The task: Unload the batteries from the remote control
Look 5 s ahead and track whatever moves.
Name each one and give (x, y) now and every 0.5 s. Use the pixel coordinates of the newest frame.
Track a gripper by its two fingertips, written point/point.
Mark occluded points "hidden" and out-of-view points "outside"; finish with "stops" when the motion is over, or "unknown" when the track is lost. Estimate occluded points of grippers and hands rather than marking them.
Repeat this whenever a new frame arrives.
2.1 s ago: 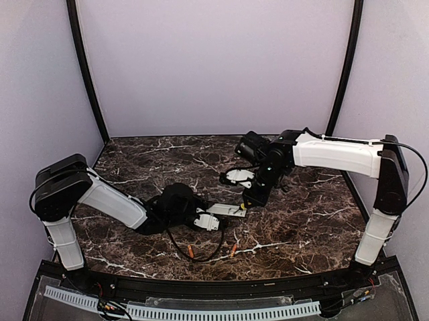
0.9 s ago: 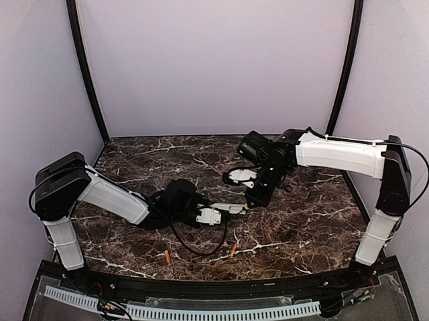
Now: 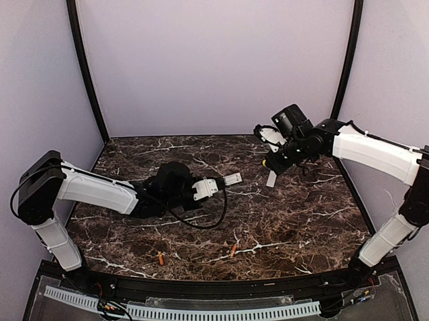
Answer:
white remote control: (223, 181) hidden hidden hidden hidden (140, 205) stops
yellow-handled screwdriver: (267, 163) (263, 156) (261, 154) (259, 160) (256, 159) (251, 152) (245, 134) (237, 121) (232, 119) (232, 118) (232, 122)
robot's left gripper: (205, 182)/(208, 191) (176, 169)/(183, 174) (141, 194)/(149, 196) (136, 204)/(144, 205) (131, 211)/(145, 212) (123, 201)/(150, 202) (172, 150)/(192, 148) (216, 124)/(221, 120) (223, 120)/(224, 118) (229, 119)/(229, 117) (231, 118)/(231, 117)
robot's right gripper: (267, 164)/(271, 161) (264, 154)/(268, 152) (262, 155)/(266, 153) (259, 161)/(263, 159) (255, 159)/(259, 157) (252, 158)/(256, 157) (245, 137)/(248, 136) (239, 120)/(240, 120) (233, 121)/(233, 121) stops

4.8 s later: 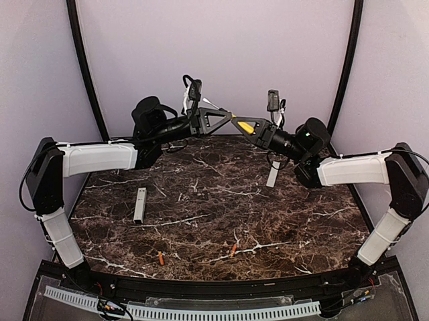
yellow-handled screwdriver: (233, 117) (230, 133) (217, 152) (189, 181) (172, 198) (165, 201) (162, 204) stops
robot's left gripper: (230, 117)/(230, 116) (231, 133)/(232, 132) (216, 152)/(219, 151) (187, 181)/(191, 181) (171, 197)/(175, 198) (164, 200)/(168, 201) (159, 204)/(166, 205) (152, 198)/(173, 199) (128, 145)/(154, 149) (95, 159)/(119, 163) (89, 168)/(113, 170)
robot's right gripper: (233, 120)/(233, 120) (238, 126)/(248, 123) (253, 149)/(272, 144) (254, 156)/(274, 150) (254, 159)/(273, 153) (251, 165)/(270, 159) (251, 165)/(270, 159) (251, 165)/(271, 158) (267, 139)/(290, 133) (299, 131)/(323, 131) (308, 145)/(331, 145)

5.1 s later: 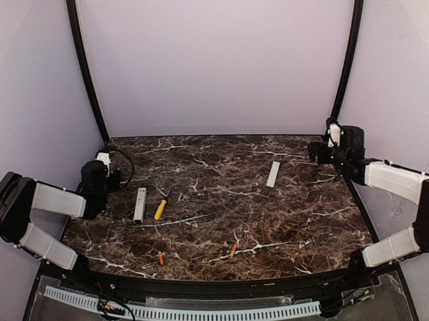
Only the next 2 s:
robot's left gripper: (90, 168)/(113, 170) (94, 173)/(117, 175) stops
robot's right gripper: (309, 146)/(332, 146) (315, 162)/(339, 159) (317, 167)/(340, 163) stops

